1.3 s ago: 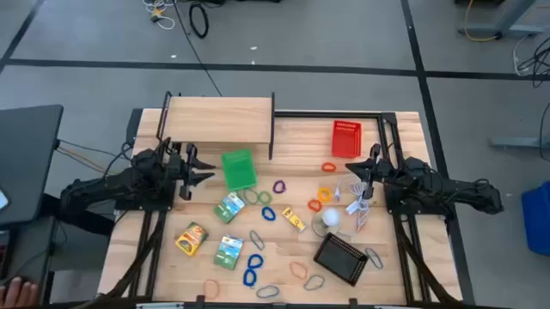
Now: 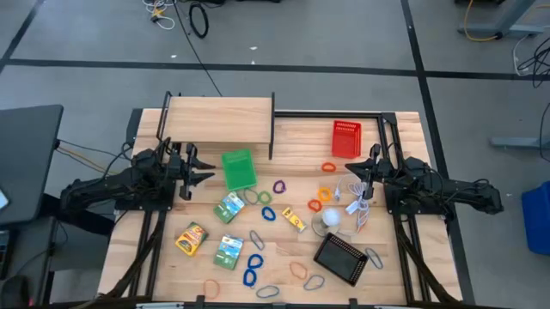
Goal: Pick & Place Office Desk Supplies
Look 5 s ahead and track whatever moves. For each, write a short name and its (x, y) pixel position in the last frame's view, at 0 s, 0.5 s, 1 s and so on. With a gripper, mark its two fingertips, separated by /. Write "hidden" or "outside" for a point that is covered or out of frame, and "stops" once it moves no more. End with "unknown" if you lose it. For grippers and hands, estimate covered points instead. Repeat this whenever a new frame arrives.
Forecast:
robot's right gripper: (344, 166)/(345, 165) (344, 165)/(345, 165) (344, 165)/(345, 165) (344, 165)/(345, 165) (345, 165)/(345, 164) (348, 161)/(348, 160) (346, 164)/(346, 163) (342, 174)/(342, 170) (330, 183)/(330, 172) (324, 203)/(323, 192) (366, 225)/(366, 215)

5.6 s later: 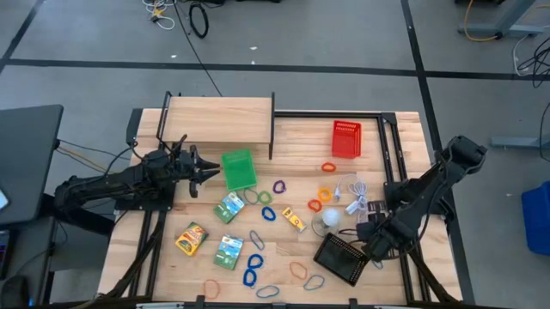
robot's right gripper: (373, 235)/(371, 225) (367, 231)/(364, 221) (362, 226)/(360, 219) (360, 225)/(360, 224) (353, 235)/(353, 235) (347, 216)/(347, 216) (344, 176)/(344, 176) (343, 153)/(343, 153) (341, 146)/(342, 145) (334, 146)/(339, 137) (324, 144)/(328, 135)

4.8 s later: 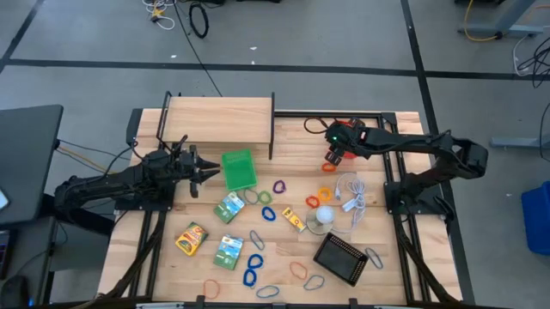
robot's right gripper: (332, 142)/(338, 133) (309, 171)/(311, 161) (326, 215)/(326, 204) (369, 247)/(372, 236) (375, 257)/(378, 248) (373, 257)/(376, 247) (375, 250)/(375, 250) (370, 234)/(370, 234) (363, 200)/(363, 200) (344, 167)/(344, 167) (347, 136)/(347, 136)

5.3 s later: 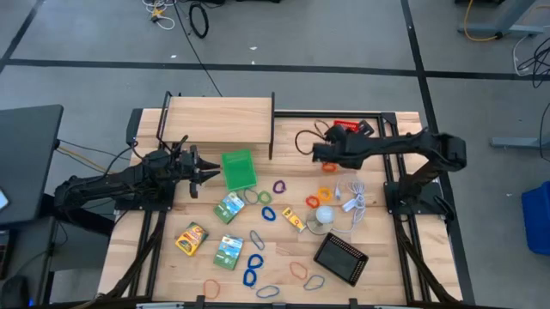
robot's right gripper: (347, 130)/(347, 130) (340, 137)/(343, 133) (342, 132)/(350, 125) (342, 143)/(350, 135) (346, 152)/(352, 143) (342, 147)/(348, 139) (308, 155)/(312, 145) (305, 216)/(303, 204) (307, 253)/(303, 239) (312, 288)/(306, 275) (318, 294)/(313, 282)

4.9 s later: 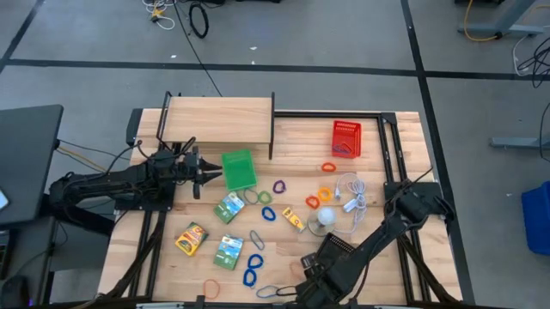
gray-blue rubber band: hidden hidden hidden hidden (228, 266) (206, 215) (205, 165) (267, 134) hidden hidden hidden
robot's right gripper: (317, 294)/(312, 281) (316, 294)/(314, 286) (308, 291)/(308, 291) (271, 290)/(271, 289) (227, 274)/(227, 274) (209, 219)/(209, 219) (206, 157)/(206, 157) (265, 129)/(265, 129) (325, 129)/(325, 129) (345, 125)/(345, 125) (336, 135)/(338, 134)

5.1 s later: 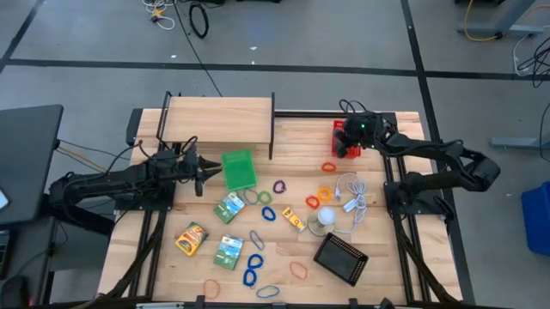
robot's right gripper: (335, 135)/(337, 132) (336, 132)/(342, 126) (315, 148)/(318, 139) (299, 199)/(298, 188) (300, 246)/(297, 235) (297, 272)/(293, 261) (300, 270)/(297, 260) (302, 267)/(300, 260) (301, 266)/(300, 262) (293, 271)/(292, 271) (300, 282)/(300, 280)

